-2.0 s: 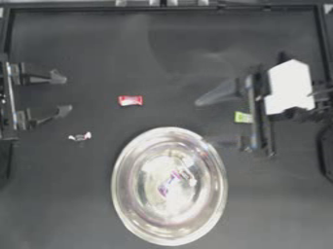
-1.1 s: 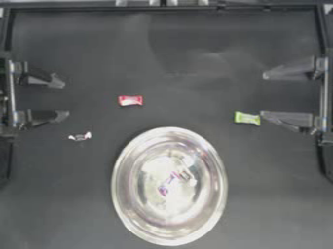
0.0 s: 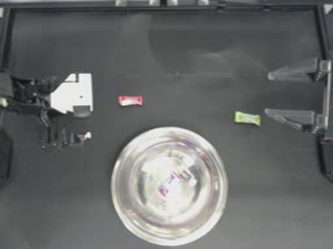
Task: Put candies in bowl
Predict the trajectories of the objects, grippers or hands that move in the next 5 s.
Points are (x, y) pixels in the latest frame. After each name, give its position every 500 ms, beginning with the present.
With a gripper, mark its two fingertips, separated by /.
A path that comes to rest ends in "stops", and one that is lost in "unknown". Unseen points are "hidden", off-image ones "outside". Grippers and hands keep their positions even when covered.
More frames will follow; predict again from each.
black and white twist-wrapped candy: (80, 137) (80, 137) (80, 137) (80, 136) (80, 136) (104, 121) (127, 106) (154, 148) (160, 165) (163, 166) (166, 168)
left gripper: (81, 112)/(84, 139) (81, 119)/(82, 144) (82, 125)/(81, 148) (81, 132)/(81, 142) (81, 133)/(81, 139) (105, 119)/(106, 124) (130, 104)/(131, 109) (158, 145)/(158, 150) (164, 162)/(164, 167) (139, 132)/(140, 145) (113, 103)/(115, 124)
right gripper: (268, 76)/(265, 111) (269, 76)/(266, 111) (271, 76)/(267, 111) (274, 75)/(271, 110) (275, 75)/(272, 111) stops

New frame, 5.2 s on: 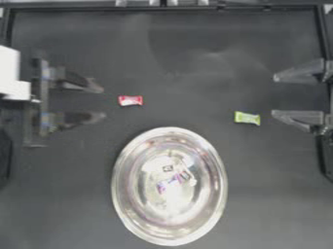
green wrapped candy: (247, 118) (247, 118) (247, 118) (247, 118) (247, 118) (247, 118) (247, 119) (246, 116) (237, 114) (214, 118) (174, 160)
left gripper: (103, 91)/(106, 115) (81, 90)/(82, 114) (75, 87)/(77, 111) (74, 86)/(76, 109) stops
right gripper: (274, 78)/(272, 113) (269, 73)/(265, 106) (259, 70)/(254, 98) (253, 82)/(249, 110) (246, 95)/(245, 123) (245, 101)/(244, 126) (245, 112)/(244, 126) (244, 113)/(244, 120) (233, 110)/(233, 118) (209, 115)/(210, 122) (170, 155)/(171, 163)

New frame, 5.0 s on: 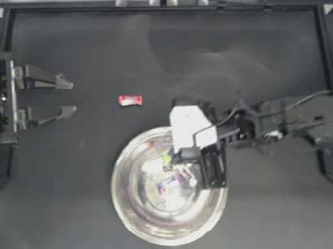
green wrapped candy: (174, 160) (171, 169) stops
left gripper: (73, 86)/(76, 108) (73, 87)/(76, 109) (72, 88)/(75, 110) (70, 90)/(73, 112) (68, 90)/(70, 112) (68, 61)/(76, 82) (92, 68)/(98, 90) (120, 80)/(122, 105) (130, 90)/(130, 114) (130, 93)/(130, 113) (131, 96)/(130, 112)
right gripper: (170, 155)/(171, 163) (166, 161)/(168, 177) (170, 146)/(174, 177) (196, 114)/(199, 152) (245, 93)/(247, 131) (266, 91)/(267, 130) (268, 90)/(269, 129) (268, 89)/(269, 127) (268, 88)/(269, 125) stops

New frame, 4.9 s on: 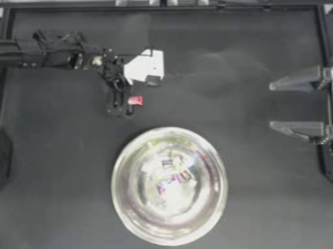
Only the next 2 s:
red wrapped candy: (131, 101) (133, 106) (135, 105) (136, 98) (142, 102)
left gripper: (131, 94)/(130, 113) (131, 101)/(130, 111) (132, 102)/(131, 110) (132, 95)/(132, 102) (136, 100)/(136, 106)

